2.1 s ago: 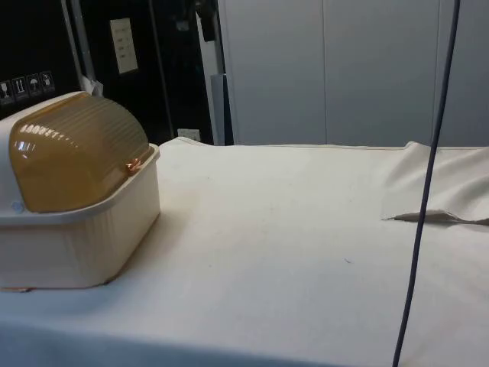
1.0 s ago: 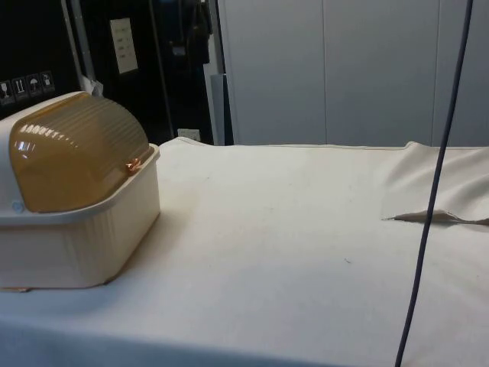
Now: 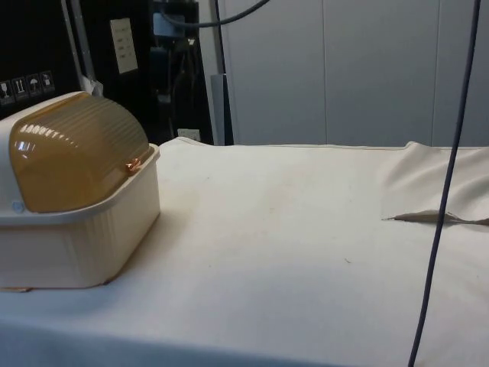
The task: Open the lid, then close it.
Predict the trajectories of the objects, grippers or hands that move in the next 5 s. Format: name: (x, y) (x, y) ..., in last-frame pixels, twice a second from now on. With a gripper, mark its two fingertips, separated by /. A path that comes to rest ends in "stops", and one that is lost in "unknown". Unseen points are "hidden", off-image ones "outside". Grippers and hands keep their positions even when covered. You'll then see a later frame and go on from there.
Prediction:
black two-finger gripper: (164, 120)/(185, 106) (151, 141)/(173, 125) (151, 153)/(171, 136) (149, 158)/(167, 141) (146, 162)/(164, 146) (145, 166)/(159, 152) (151, 164)/(154, 161) (147, 168)/(150, 165) (144, 173)/(147, 170) (139, 172)/(142, 169) (133, 168)/(136, 165)

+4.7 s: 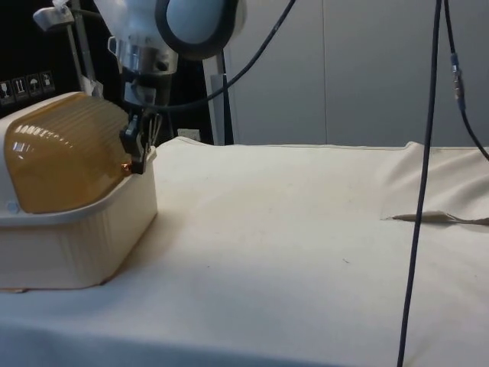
amber transparent lid: (73, 154) (65, 151) (61, 147) (57, 144) (53, 142) (47, 144) (44, 145) stops
black two-finger gripper: (137, 172)/(140, 169) (130, 166)/(133, 163) (118, 153)/(122, 150) (107, 140)/(111, 138) (95, 127)/(99, 125) (83, 115)/(86, 113) (66, 105)/(70, 103) (54, 78)/(58, 76) (42, 51)/(46, 50) (30, 24)/(34, 23) (28, 22)/(32, 21)

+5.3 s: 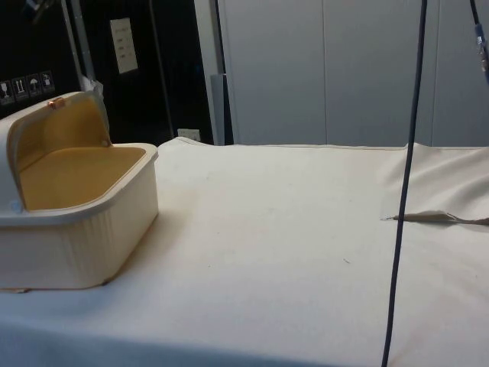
black two-finger gripper: (28, 21)/(31, 20) (32, 18)/(36, 17) (37, 31)/(40, 31) (26, 30)/(32, 29) (15, 35)/(34, 31) (7, 55)/(41, 46) (9, 73)/(43, 62) (14, 82)/(43, 72) (22, 89)/(40, 82) (30, 96)/(37, 93) (34, 98)/(38, 96)

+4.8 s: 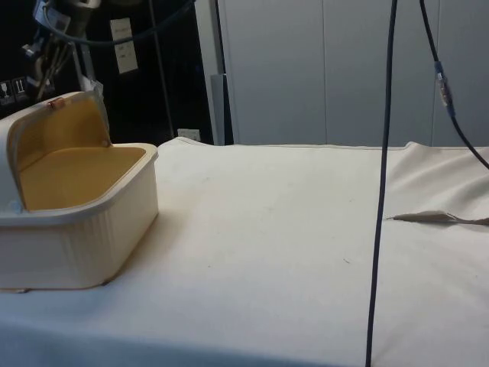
amber transparent lid: (44, 145) (44, 145) (44, 145) (44, 145) (44, 145) (44, 145) (44, 145) (47, 144) (50, 142) (57, 143) (65, 148)
black two-finger gripper: (32, 98)/(37, 96) (36, 99)/(40, 97) (38, 100)/(43, 98) (38, 100)/(43, 98) (38, 100)/(43, 98) (37, 100)/(42, 98) (43, 102)/(47, 100) (52, 106)/(56, 104) (60, 109)/(65, 107) (80, 122)/(84, 119) (103, 138)/(106, 135)

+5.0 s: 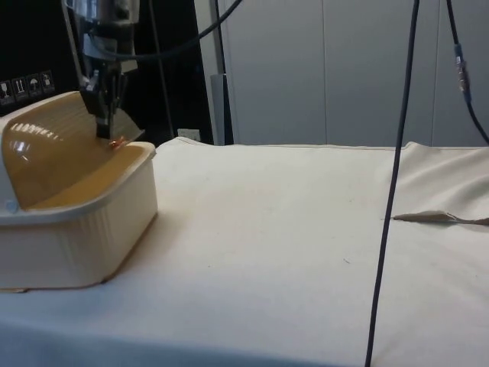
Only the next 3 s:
amber transparent lid: (65, 148) (74, 152) stops
black two-finger gripper: (103, 138)/(106, 135) (119, 153)/(122, 150) (136, 164)/(139, 161) (155, 160)/(158, 157) (176, 154)/(178, 151) (193, 150)/(194, 147) (196, 151)/(197, 148)

